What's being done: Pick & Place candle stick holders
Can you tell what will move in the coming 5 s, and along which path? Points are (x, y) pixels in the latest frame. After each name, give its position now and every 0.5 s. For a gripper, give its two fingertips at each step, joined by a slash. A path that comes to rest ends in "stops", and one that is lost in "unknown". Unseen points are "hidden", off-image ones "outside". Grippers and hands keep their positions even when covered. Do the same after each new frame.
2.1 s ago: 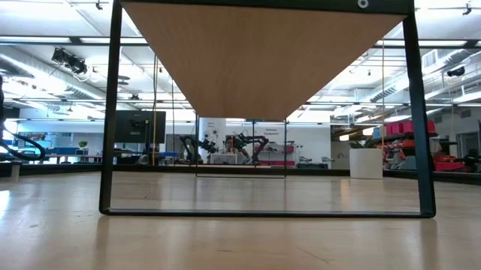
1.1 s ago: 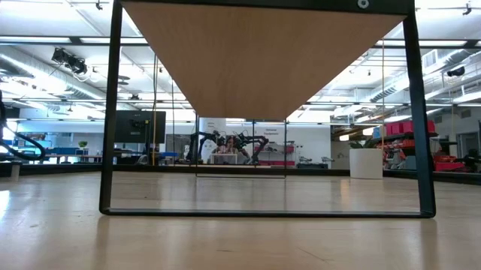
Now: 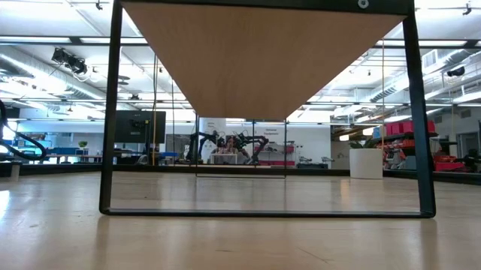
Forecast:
robot's left gripper: outside outside outside outside outside outside outside outside outside (142, 34)/(145, 26) (125, 72)/(125, 63)
robot's right gripper: outside outside outside outside outside outside outside outside outside outside/(341, 5) (348, 32)/(344, 44)

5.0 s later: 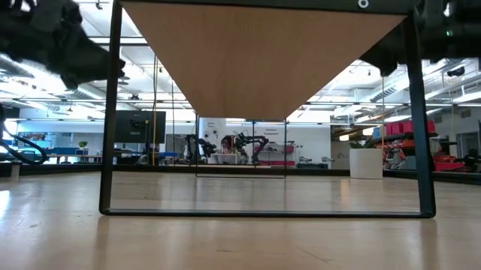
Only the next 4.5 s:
robot's left gripper: (125, 72)/(125, 63) (121, 91)/(120, 87) (120, 93)/(118, 89) (120, 69)/(119, 60) (121, 59)/(122, 49) (122, 63)/(123, 54) stops
robot's right gripper: (348, 32)/(344, 44) (352, 59)/(348, 71) (353, 64)/(348, 73) (361, 37)/(356, 49) outside/(378, 7) outside/(377, 10) stops

